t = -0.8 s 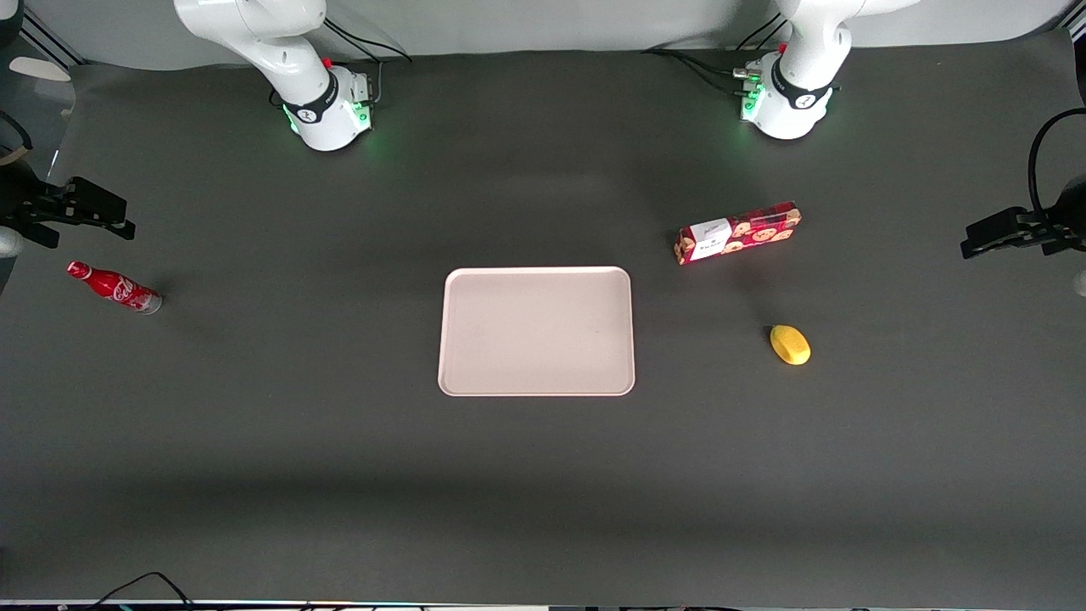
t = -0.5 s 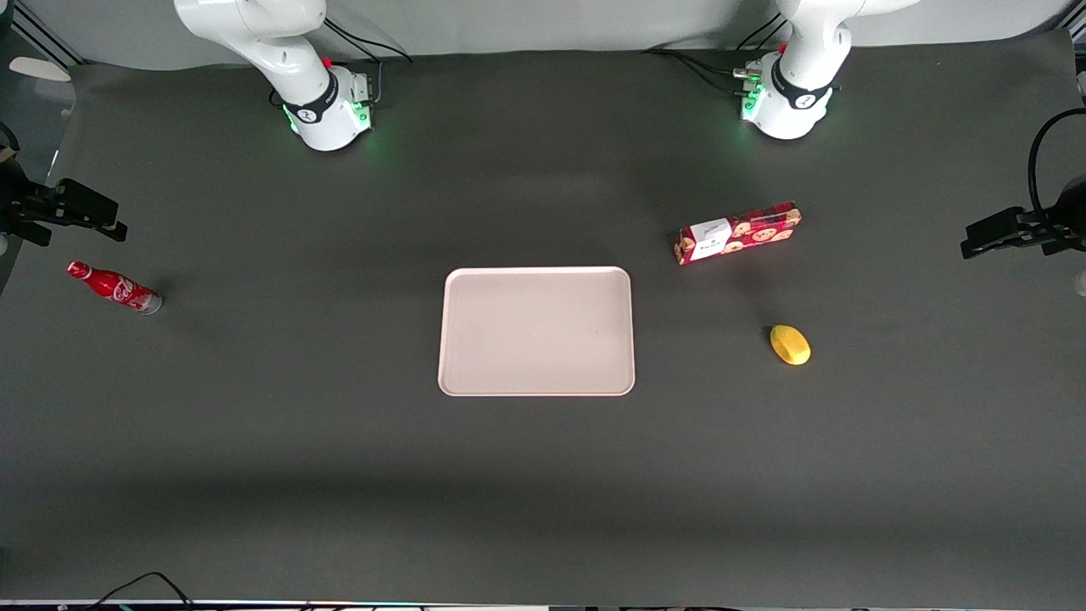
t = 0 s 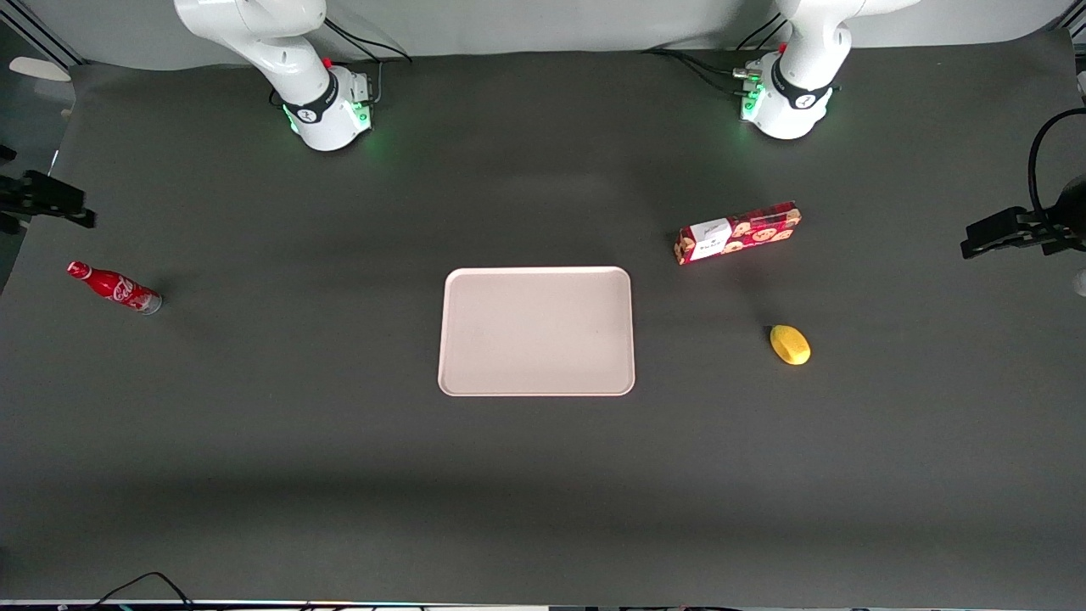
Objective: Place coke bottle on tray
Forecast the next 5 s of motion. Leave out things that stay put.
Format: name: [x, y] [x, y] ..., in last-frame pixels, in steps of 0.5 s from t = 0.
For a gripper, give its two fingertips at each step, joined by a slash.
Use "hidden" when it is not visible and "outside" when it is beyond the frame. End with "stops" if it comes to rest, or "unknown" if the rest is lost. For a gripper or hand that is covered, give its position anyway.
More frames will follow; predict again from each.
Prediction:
red coke bottle: [119, 289] [119, 289] [119, 289] [119, 289] [119, 289] [119, 289] [111, 290] [109, 271] [185, 242] [347, 261] [445, 304]
gripper: [33, 228]/[101, 223] outside/[43, 252] [23, 269]/[78, 258] [39, 276]/[91, 264] [60, 281]/[104, 270] [77, 280]/[94, 275] [66, 281]/[82, 275] [29, 271]/[49, 265] [114, 220]/[138, 216] [318, 221]/[341, 221] [418, 290]/[436, 293]

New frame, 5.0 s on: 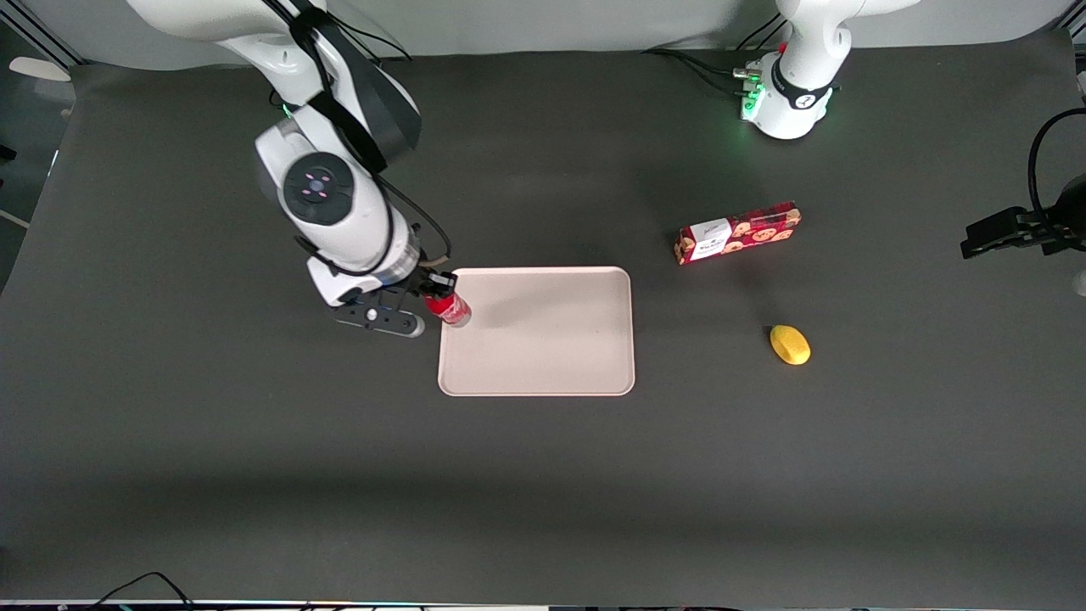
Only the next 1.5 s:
red coke bottle: [448, 307] [468, 314] stops
gripper: [421, 291]/[439, 295] [450, 304]/[466, 309] [426, 297]/[474, 312] [283, 249]/[351, 260]

